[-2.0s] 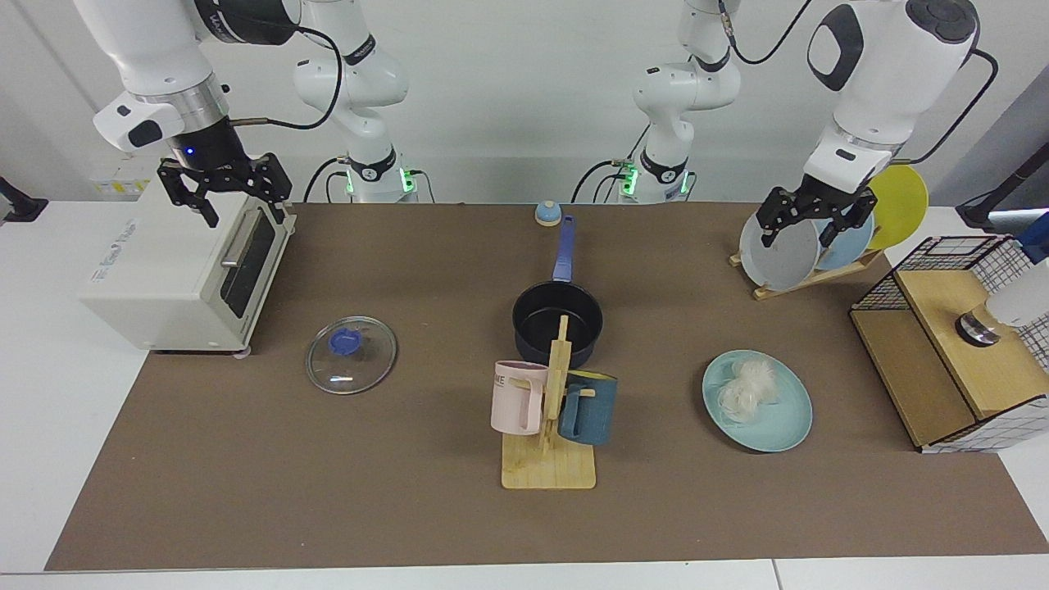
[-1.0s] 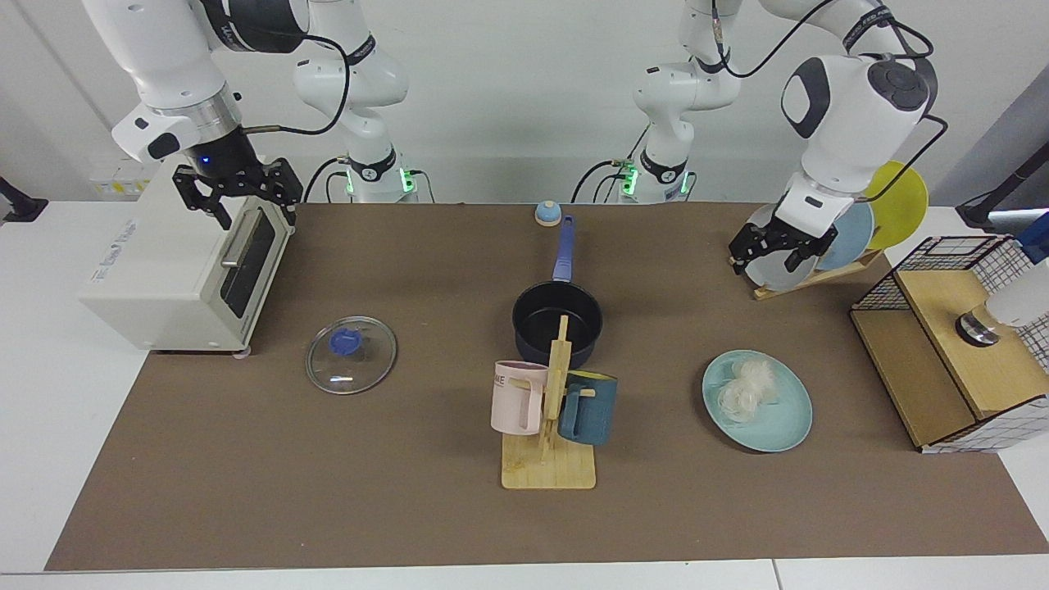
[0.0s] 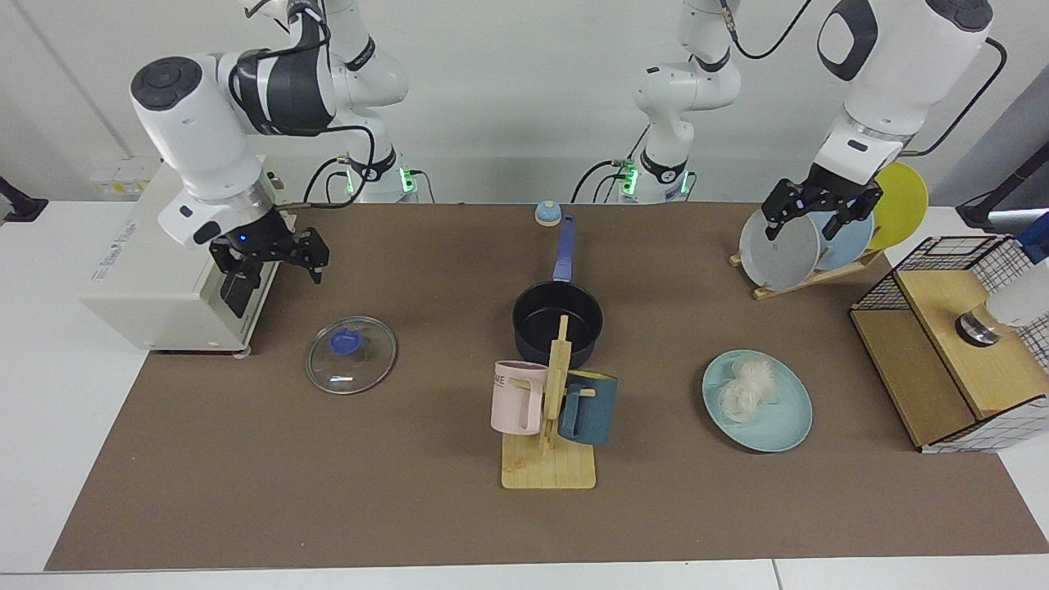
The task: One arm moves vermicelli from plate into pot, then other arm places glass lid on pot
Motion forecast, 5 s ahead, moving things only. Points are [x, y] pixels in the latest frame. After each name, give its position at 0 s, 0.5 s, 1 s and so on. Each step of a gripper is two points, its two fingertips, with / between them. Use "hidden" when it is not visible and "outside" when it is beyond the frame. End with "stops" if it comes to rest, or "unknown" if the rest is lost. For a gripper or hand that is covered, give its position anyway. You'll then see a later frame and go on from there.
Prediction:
glass lid with blue knob: [351, 354] [351, 354] [351, 354] [351, 354] [353, 354] [354, 354] [349, 349] [331, 330] [312, 297] [301, 269] [305, 269]
white vermicelli bundle: [747, 388] [747, 388] [747, 388] [747, 388] [747, 388] [743, 386] [733, 378] [686, 339] [628, 313] [578, 303] [554, 302]
robot's left gripper: [772, 236]/[824, 236] [788, 266]/[839, 264] [782, 343]/[823, 333] [771, 382]/[784, 349] [764, 406]/[754, 365] [755, 400]/[747, 367] [749, 391]/[749, 379] [726, 356]/[730, 348] [625, 323]/[633, 317] [575, 313]/[583, 308] [555, 314]/[563, 309]
robot's right gripper: [261, 284]/[316, 280] [294, 330]/[346, 325] [314, 354]/[361, 348] [330, 354]/[376, 349] [330, 351]/[375, 347] [338, 350]/[367, 348] [341, 351]/[363, 348] [321, 339]/[345, 337] [300, 290]/[326, 288] [292, 266]/[318, 263] [293, 267]/[319, 263]

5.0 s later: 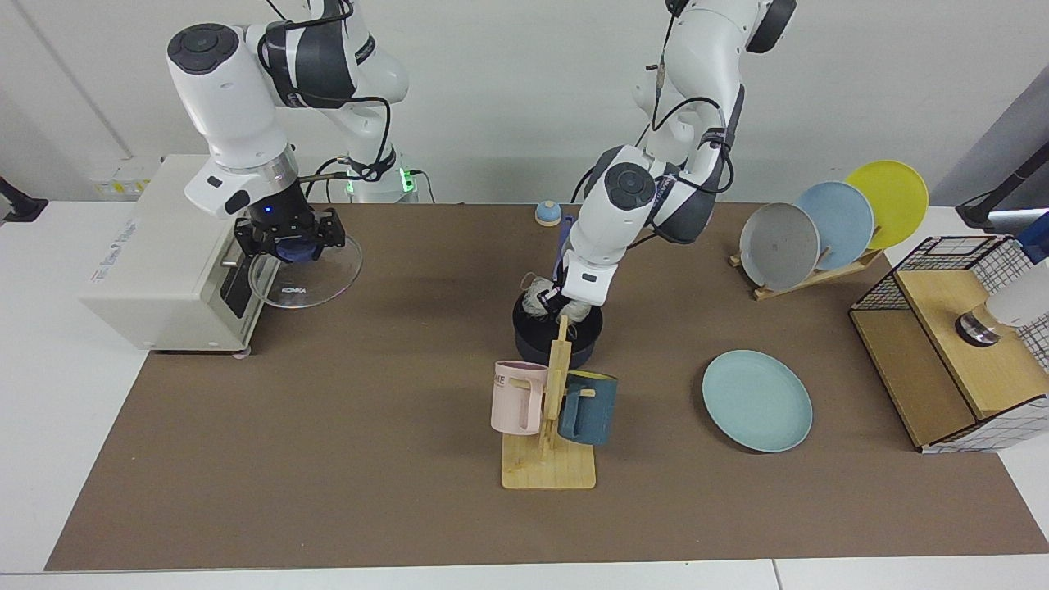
glass lid with blue knob: [305, 269] [306, 269] [315, 269] [372, 269] [447, 269] [502, 275] [545, 290] [556, 309] stops
robot's left gripper: [555, 314]/[563, 310] [546, 319]/[557, 314] [553, 324]/[589, 305] [632, 311]/[674, 296] [748, 272]/[799, 268] [789, 260]/[842, 258] [777, 261]/[830, 261] [767, 260]/[821, 261] stops
robot's right gripper: [293, 267]/[319, 263] [294, 267]/[320, 264] [304, 268]/[330, 264] [362, 271]/[387, 268] [440, 265]/[464, 264] [496, 272]/[519, 272] [535, 285]/[558, 287] [549, 306]/[571, 309] stops

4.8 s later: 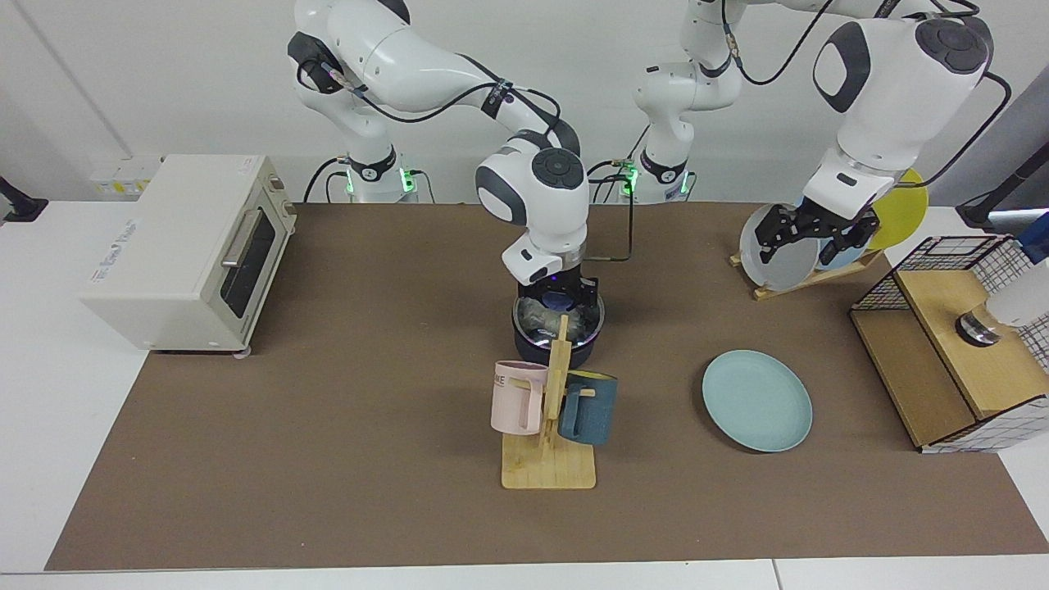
robot's right gripper: [548, 310]/[569, 313] [548, 310]/[569, 313] [552, 309]/[573, 312] [544, 309]/[565, 312] [547, 315]/[568, 318] [538, 314]/[573, 319] [537, 290]/[586, 296] [438, 289]/[495, 289] [282, 293]/[344, 292] [237, 237]/[300, 240] [199, 209]/[260, 211]

